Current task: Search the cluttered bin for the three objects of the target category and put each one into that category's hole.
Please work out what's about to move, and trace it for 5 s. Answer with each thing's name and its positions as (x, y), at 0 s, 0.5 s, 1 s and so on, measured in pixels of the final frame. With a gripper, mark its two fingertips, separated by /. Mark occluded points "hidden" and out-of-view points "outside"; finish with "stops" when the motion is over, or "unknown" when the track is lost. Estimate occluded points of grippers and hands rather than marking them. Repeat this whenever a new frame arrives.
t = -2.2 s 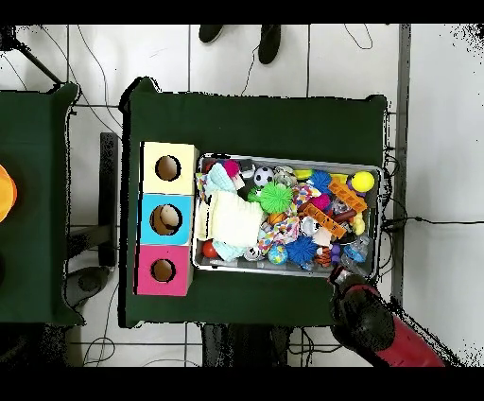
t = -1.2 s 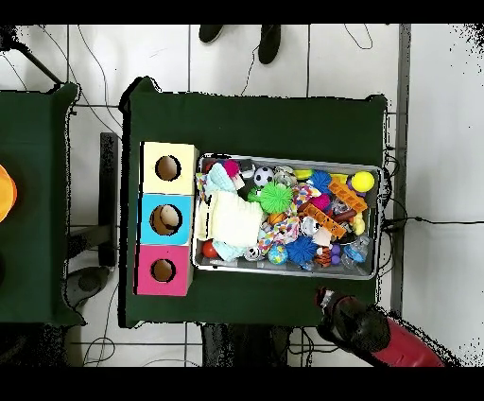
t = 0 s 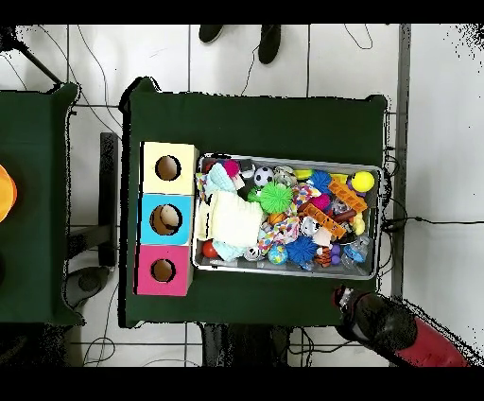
gripper: (339, 293)/(352, 299) (344, 282)/(356, 288) (344, 282)/(356, 289) (344, 282)/(356, 289) (344, 282)/(356, 288) (349, 276)/(361, 283) (358, 262)/(371, 268) (361, 254)/(374, 260) (359, 258)/(372, 264) (358, 260)/(370, 267) (353, 259)/(365, 266)

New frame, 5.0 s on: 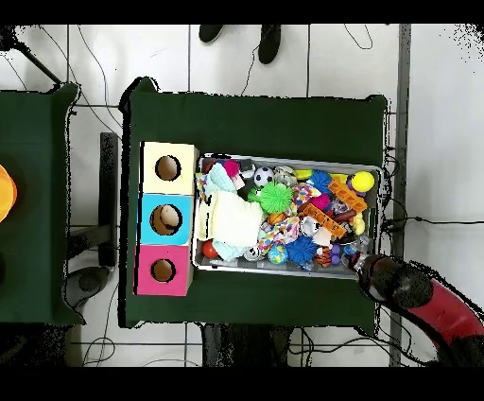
gripper: (353, 259)/(365, 266) (350, 255)/(362, 261) (350, 254)/(362, 261) (350, 254)/(362, 261) (355, 257)/(356, 257) (356, 257)/(356, 257) (357, 253)/(358, 254) (352, 250)/(364, 257) (354, 248)/(366, 254) stops

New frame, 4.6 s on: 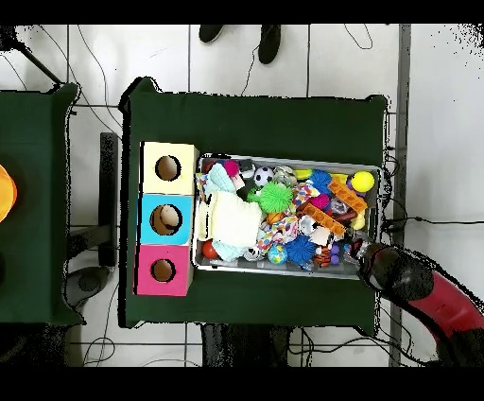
crumpled clear plastic bottle with blue label: (355, 244) (355, 244) (354, 242) (353, 241) (352, 240) (351, 239) (351, 239) (352, 236) (348, 232) stops
gripper: (356, 245)/(368, 251) (357, 245)/(369, 251) (353, 246)/(365, 252) (350, 248)/(361, 255) (350, 247)/(362, 254) (351, 247)/(361, 253) (351, 247)/(361, 253) (355, 245)/(365, 251) (370, 242)/(382, 248) (379, 236)/(392, 242) (370, 224)/(384, 229)

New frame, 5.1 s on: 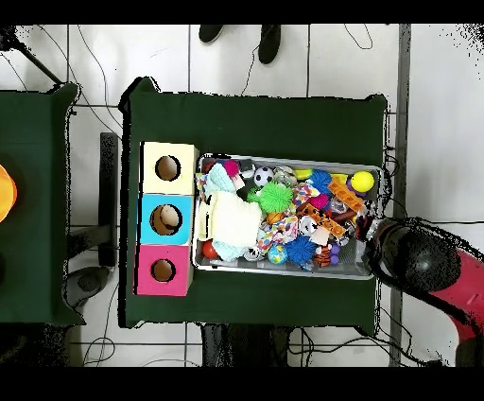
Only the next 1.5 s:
gripper: (370, 223)/(384, 229) (342, 214)/(356, 218) (315, 218)/(329, 221) (291, 221)/(305, 223)

